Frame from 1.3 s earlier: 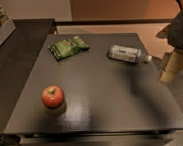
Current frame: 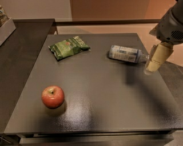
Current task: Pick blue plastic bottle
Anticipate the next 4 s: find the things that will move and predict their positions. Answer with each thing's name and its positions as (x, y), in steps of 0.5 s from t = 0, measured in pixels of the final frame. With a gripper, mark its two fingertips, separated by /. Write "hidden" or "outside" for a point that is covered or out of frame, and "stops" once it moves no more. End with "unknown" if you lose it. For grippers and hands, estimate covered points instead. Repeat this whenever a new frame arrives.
blue plastic bottle: (129, 54) (129, 54) (129, 54) (129, 54) (129, 54) (129, 54) (129, 54) (129, 53) (130, 48)
robot gripper: (148, 73)/(150, 33) (139, 69)/(143, 33) (132, 66)/(137, 34) (128, 64)/(133, 36) (126, 65)/(131, 38) (124, 65)/(129, 41) (122, 62)/(126, 45) (123, 59)/(127, 46) (124, 53)/(127, 42)

